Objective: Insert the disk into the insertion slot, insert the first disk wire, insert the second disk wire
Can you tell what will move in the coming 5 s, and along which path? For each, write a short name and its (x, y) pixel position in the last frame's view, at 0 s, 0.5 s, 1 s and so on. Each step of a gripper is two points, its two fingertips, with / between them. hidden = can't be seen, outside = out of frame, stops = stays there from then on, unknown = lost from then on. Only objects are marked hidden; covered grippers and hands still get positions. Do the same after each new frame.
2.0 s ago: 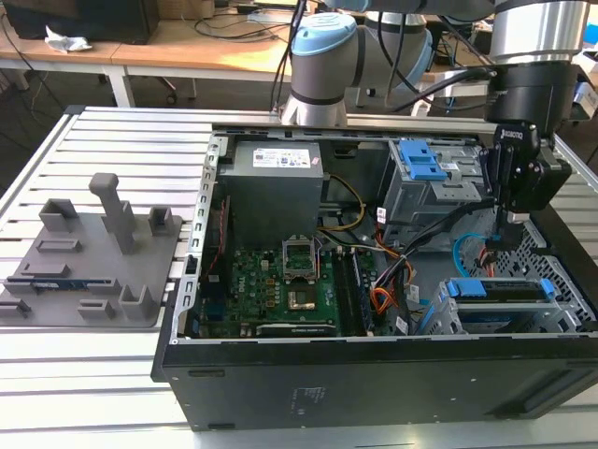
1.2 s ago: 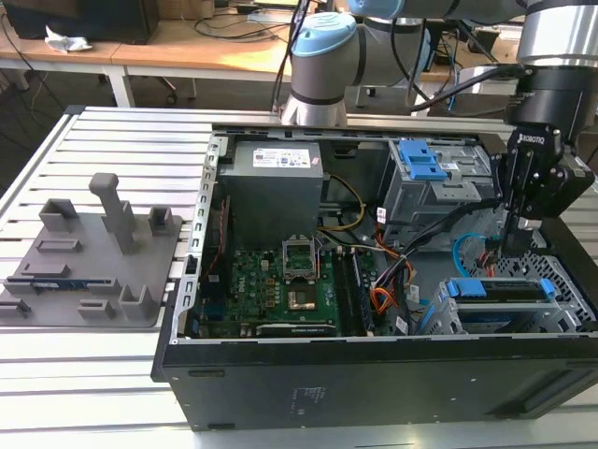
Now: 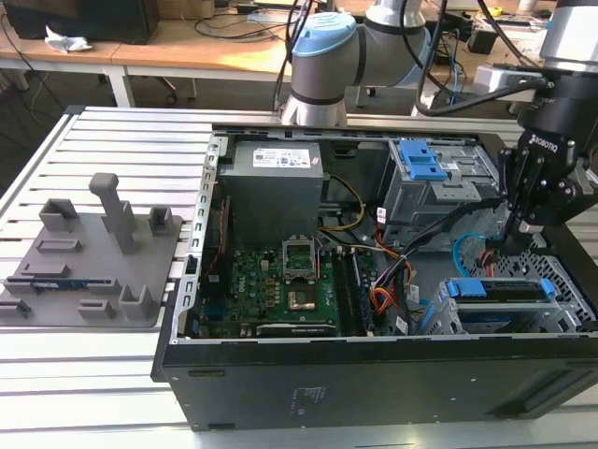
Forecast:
gripper: (509, 242)/(512, 246) (510, 239)/(513, 242) (511, 244)/(514, 248) (511, 244)/(514, 249) (509, 241)/(512, 246) (508, 239)/(511, 244) (508, 239)/(511, 244) (511, 241)/(513, 245) (515, 247)/(517, 252) (517, 250)/(520, 255) (520, 255)/(523, 260)

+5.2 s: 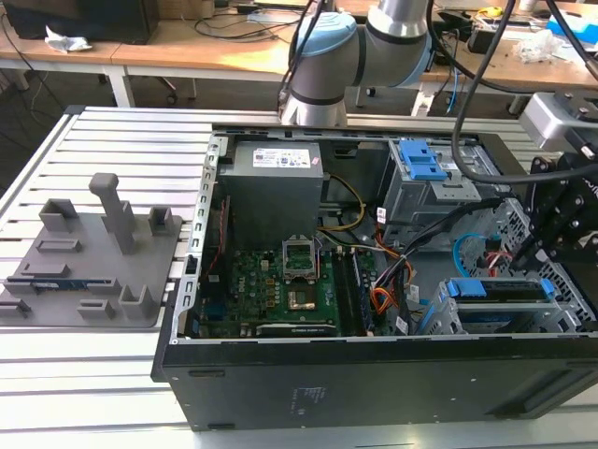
gripper: (521, 256)/(524, 262) (524, 262)/(527, 268) (525, 263)/(527, 269) (525, 266)/(528, 272) (525, 267)/(528, 273) (525, 268)/(528, 274) (524, 269)/(527, 275) (523, 270)/(526, 276) (522, 271)/(525, 277) stops

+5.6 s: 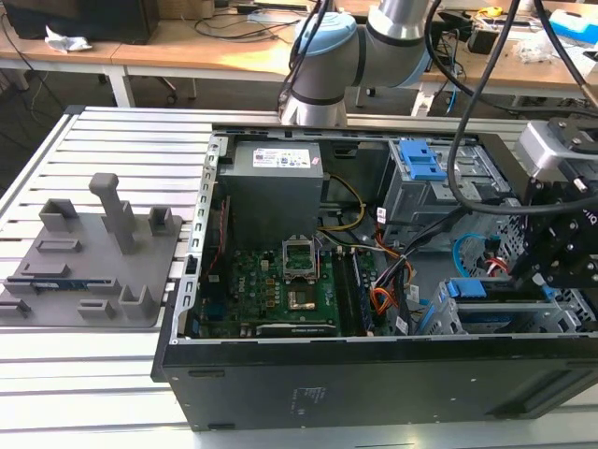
gripper: (518, 275)/(521, 281) (522, 255)/(535, 279) (533, 233)/(551, 264) (535, 232)/(552, 263) (535, 232)/(552, 263) (535, 232)/(553, 263) (530, 225)/(548, 254) (526, 223)/(546, 248) (521, 222)/(542, 244) (502, 218)/(521, 239) (492, 224)/(514, 244)

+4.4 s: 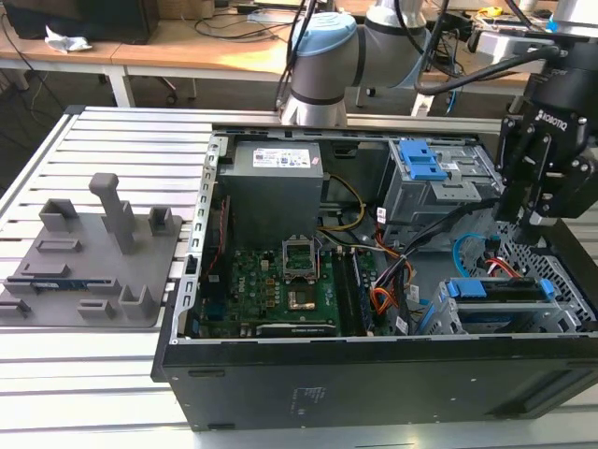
gripper: (508, 218)/(527, 239) (500, 222)/(522, 242) (482, 230)/(503, 250) (488, 230)/(509, 250) (487, 231)/(508, 250) (485, 231)/(506, 251) (485, 232)/(506, 251) (487, 235)/(500, 247) (487, 237)/(495, 244) (485, 235)/(492, 242) (487, 236)/(490, 239)

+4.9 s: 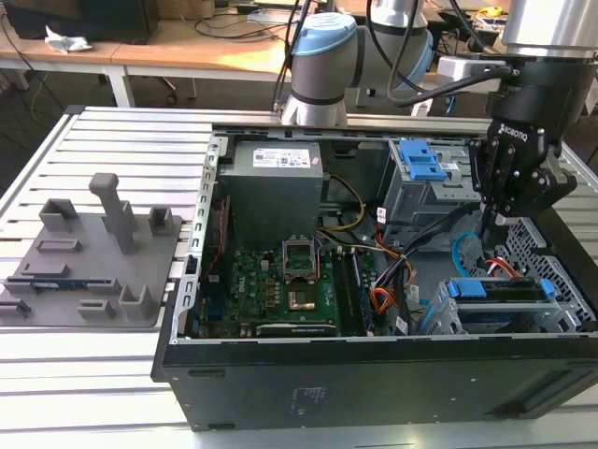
gripper: (486, 235)/(491, 240) (487, 237)/(490, 240) (498, 237)/(501, 240) (503, 240)/(507, 243) (499, 238)/(502, 242) (497, 237)/(500, 241) (495, 239)/(498, 242) (496, 242)/(498, 246) (502, 254)/(504, 258) stops

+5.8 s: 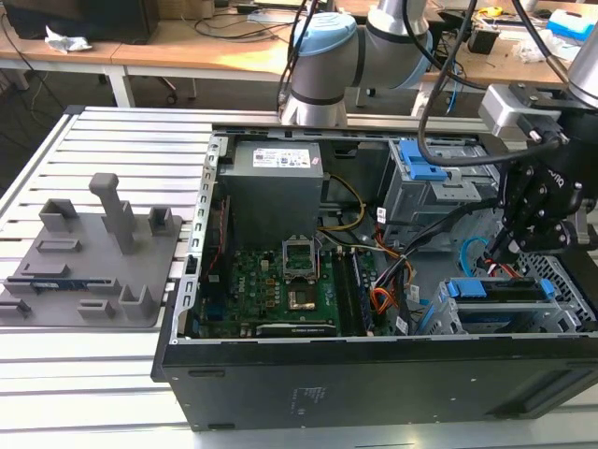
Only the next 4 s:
gripper: (498, 251)/(500, 256) (500, 257)/(503, 261) (504, 263)/(506, 267) (505, 265)/(507, 270) stops

